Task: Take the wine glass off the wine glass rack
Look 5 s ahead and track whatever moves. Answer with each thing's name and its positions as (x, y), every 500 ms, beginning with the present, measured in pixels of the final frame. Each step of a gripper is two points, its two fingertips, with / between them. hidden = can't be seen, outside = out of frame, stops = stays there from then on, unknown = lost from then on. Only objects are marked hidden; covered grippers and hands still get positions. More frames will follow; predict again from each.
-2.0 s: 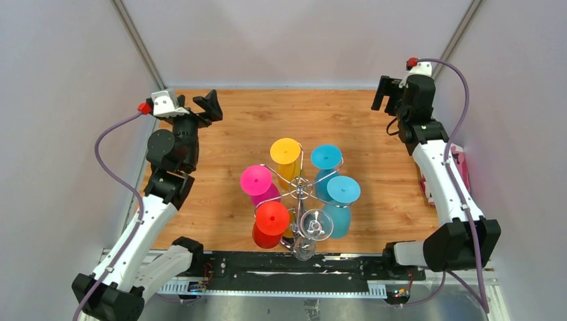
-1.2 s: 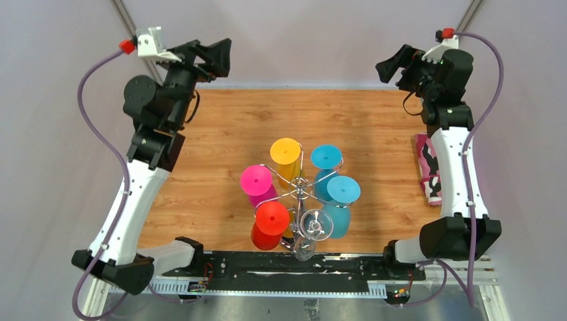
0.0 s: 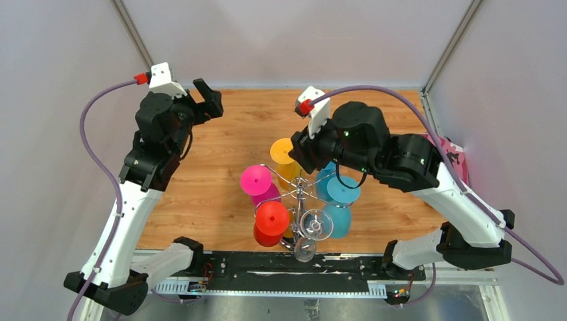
chrome wine glass rack: (299, 204) (299, 204) (297, 206) (299, 204) (298, 204) (297, 204) (298, 196) (300, 181) (305, 161) (301, 149) (298, 137)
blue wine glass: (327, 172) (327, 172) (325, 174) (327, 172) (326, 172) (324, 171) (325, 163) (327, 149) (334, 132) (329, 120) (327, 110)
light blue wine glass: (339, 207) (339, 207) (338, 208) (340, 207) (339, 207) (336, 205) (337, 198) (337, 184) (341, 163) (329, 150) (325, 136)
red wine glass: (270, 224) (270, 224) (268, 229) (271, 223) (270, 225) (268, 224) (268, 214) (268, 194) (276, 164) (266, 152) (265, 136)
pink wine glass: (260, 189) (260, 189) (257, 191) (260, 189) (259, 189) (256, 189) (259, 179) (262, 164) (274, 136) (265, 124) (264, 111)
yellow wine glass: (287, 164) (287, 164) (285, 166) (287, 164) (287, 164) (285, 163) (287, 155) (290, 141) (302, 120) (296, 108) (295, 96)
clear wine glass: (311, 235) (311, 235) (309, 238) (311, 235) (310, 236) (308, 233) (308, 224) (305, 209) (309, 180) (301, 163) (296, 150)
robot's left gripper: (188, 100)/(218, 92) (185, 108)/(215, 100) (188, 112)/(217, 104) (190, 116)/(219, 108) (188, 119)/(217, 111) (187, 121)/(216, 113) (190, 121)/(218, 113) (187, 117)/(216, 109) (185, 117)/(214, 109) (187, 118)/(216, 111) (189, 119)/(219, 112)
robot's right gripper: (290, 152)/(301, 139) (302, 173)/(313, 161) (301, 178)/(313, 164) (301, 177)/(313, 163) (297, 181)/(303, 174) (295, 178)/(295, 178) (300, 171)/(300, 171) (297, 150)/(297, 150) (305, 126)/(305, 126) (298, 108)/(298, 108) (294, 97)/(294, 97)

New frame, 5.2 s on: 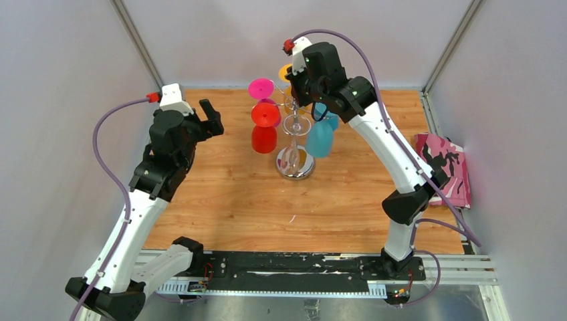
chrome wine glass rack: (296, 131) (296, 126) (297, 121) stops
blue wine glass: (326, 106) (326, 101) (326, 97) (326, 94) (324, 93) (325, 93) (324, 94) (323, 96) (323, 97) (324, 93) (327, 90)
light blue wine glass: (322, 129) (323, 126) (324, 123) (325, 119) (324, 117) (325, 117) (326, 120) (328, 122) (328, 123) (323, 121) (324, 120)
red wine glass: (265, 128) (266, 124) (267, 120) stops
pink wine glass: (264, 105) (266, 100) (268, 95) (270, 90) stops
yellow wine glass: (294, 90) (296, 86) (297, 83) (299, 80) stops
clear wine glass: (294, 144) (295, 140) (296, 135) (296, 132) stops
robot's left gripper: (188, 119)/(218, 112) (187, 121)/(217, 114) (188, 122)/(218, 115) (191, 123)/(220, 117) (196, 122)/(225, 114) (218, 92)/(232, 82) (224, 99)/(236, 90) stops
robot's right gripper: (294, 91)/(294, 91) (295, 82)/(295, 82) (295, 79)/(295, 79) (289, 70)/(302, 64) (349, 67)/(365, 66) (352, 70)/(356, 73) (340, 60)/(342, 63) (332, 64)/(334, 67) (332, 66)/(334, 69) stops

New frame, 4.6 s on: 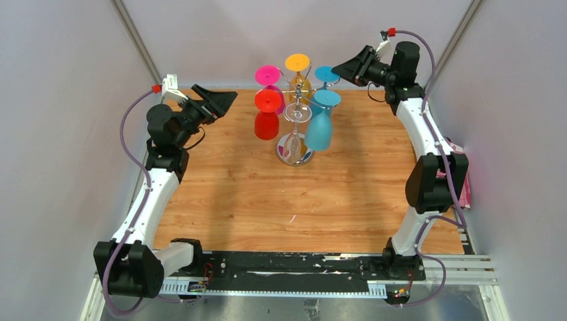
blue wine glass: (324, 92) (328, 90) (326, 91) (326, 91) (326, 91) (322, 91) (345, 86) (369, 84) (346, 67) (291, 71) (267, 69)
robot's left gripper: (222, 100)/(235, 92) (222, 100)/(235, 92) (223, 103)/(236, 95) (223, 105)/(236, 97) (224, 105)/(236, 98) (224, 107)/(237, 99) (221, 109)/(235, 102) (212, 90)/(228, 85) (244, 65)/(237, 83) (254, 74)/(244, 88) (254, 77)/(242, 94)
robot's right gripper: (332, 70)/(335, 73) (333, 68)/(333, 68) (333, 71)/(333, 71) (341, 70)/(341, 70) (343, 70)/(343, 70) (326, 68)/(326, 68) (357, 62)/(357, 62) (389, 62)/(389, 62) (373, 51)/(373, 51) (311, 54)/(311, 54) (296, 48)/(296, 48)

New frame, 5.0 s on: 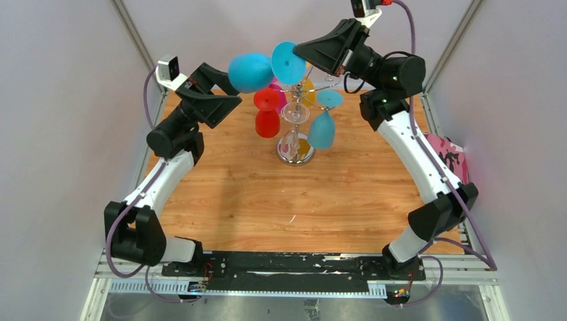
blue wine glass: (265, 68) (247, 81) (238, 76) (135, 21) (172, 73) (203, 114) stops
robot's left gripper: (252, 77)/(239, 96) (240, 94)/(236, 100) (233, 84)/(233, 85) (155, 27)/(157, 27) (209, 106)/(209, 106) (212, 116)/(213, 116) (206, 116)/(219, 114) (190, 73)/(209, 70) (204, 80)/(223, 79) (206, 93)/(224, 92) (205, 99)/(223, 98)
robot's right gripper: (293, 47)/(293, 47) (286, 51)/(286, 51) (299, 55)/(279, 58) (345, 53)/(337, 53) (347, 72)/(356, 74) (345, 83)/(356, 86) (348, 95)/(359, 95) (340, 109)/(350, 110) (334, 101)/(341, 106) (333, 94)/(335, 97) (334, 92)/(334, 92)

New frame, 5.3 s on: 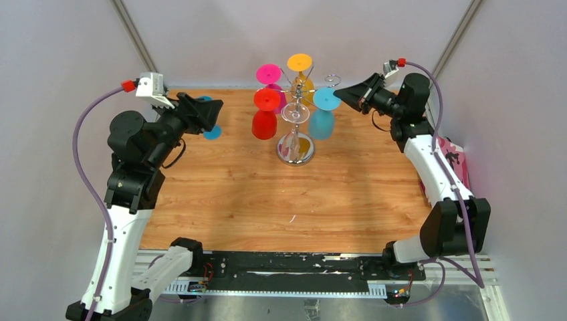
light blue wine glass: (323, 114) (325, 112) (325, 110) (329, 109) (327, 108) (325, 106) (325, 104) (331, 100) (355, 96) (380, 92) (333, 79)
red wine glass: (266, 114) (267, 114) (268, 114) (271, 117) (273, 121) (275, 125) stops
pink wine glass: (272, 89) (272, 89) (272, 89) (271, 92) (269, 97) (268, 101) stops
yellow wine glass: (301, 79) (301, 79) (301, 79) (299, 80) (294, 82) (290, 85) stops
clear wine glass: (293, 130) (295, 131) (296, 131) (303, 132) (305, 133) stops
robot's left gripper: (204, 100)/(221, 99) (206, 101)/(221, 101) (210, 102)/(224, 102) (211, 104)/(224, 103) (212, 105)/(226, 105) (213, 105)/(226, 104) (214, 106)/(227, 105) (214, 106)/(227, 106) (214, 107)/(228, 106) (224, 105)/(239, 104) (260, 80)/(258, 92)
robot's right gripper: (334, 93)/(334, 93) (337, 97)/(337, 97) (326, 96)/(326, 96) (341, 88)/(341, 88) (354, 86)/(354, 86) (350, 86)/(350, 86) (333, 86)/(333, 86) (342, 82)/(342, 82) (367, 77)/(367, 77) (396, 81)/(396, 81) (346, 54)/(346, 54)

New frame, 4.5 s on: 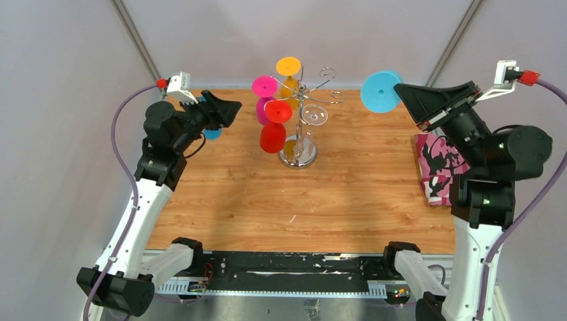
light blue wine glass: (380, 92) (333, 79) (292, 75) (266, 89) (228, 79) (135, 71) (139, 108) (174, 134) (177, 133) stops
robot's left gripper: (225, 104)/(240, 102) (262, 81)/(259, 93) (264, 86)/(257, 100) (253, 94)/(249, 103) (244, 105)/(243, 106) (114, 63)/(115, 63) (179, 136)/(180, 136) (180, 129)/(181, 128) (180, 127)/(184, 125) (171, 126)/(183, 119) (155, 93)/(170, 85)
robot's right gripper: (397, 80)/(397, 80) (344, 54)/(344, 54) (318, 62)/(318, 62) (303, 70)/(303, 70) (299, 72)/(292, 72) (339, 75)/(330, 73) (335, 80)/(337, 81) (332, 82)/(335, 84) (334, 81)/(338, 84) (334, 84)/(338, 88) (338, 106)/(344, 106)

